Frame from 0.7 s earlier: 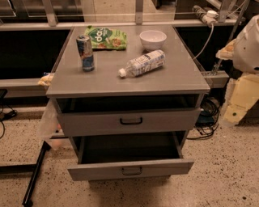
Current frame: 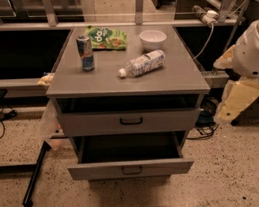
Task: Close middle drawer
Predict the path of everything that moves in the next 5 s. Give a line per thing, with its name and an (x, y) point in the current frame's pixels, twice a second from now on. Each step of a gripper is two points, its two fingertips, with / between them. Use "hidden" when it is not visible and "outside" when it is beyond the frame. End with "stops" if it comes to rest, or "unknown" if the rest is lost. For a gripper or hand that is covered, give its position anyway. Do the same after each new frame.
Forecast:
robot gripper: (214, 65)/(217, 120) (203, 100)/(204, 121) (200, 116)/(201, 120) (199, 126)/(200, 130) (191, 149)/(193, 153) (182, 170)/(184, 174) (181, 171)/(182, 175) (174, 172)/(175, 176) (166, 169)/(166, 173) (160, 166)/(160, 170) (158, 166)/(159, 169)

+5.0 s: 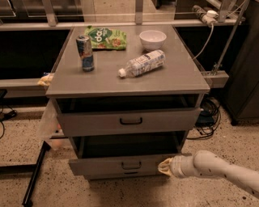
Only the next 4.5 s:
gray drawer with black handle: (130, 155) (130, 154) (130, 152) (129, 149) (129, 145) stops
robot gripper: (158, 166)/(159, 169) (158, 164)/(158, 167) (158, 161)/(158, 165) (158, 157)/(158, 160) (157, 151)/(157, 154) (157, 152)/(158, 155) (159, 155)/(159, 158) (163, 164)/(163, 168) (165, 165)/(165, 169) (167, 166)/(168, 170)

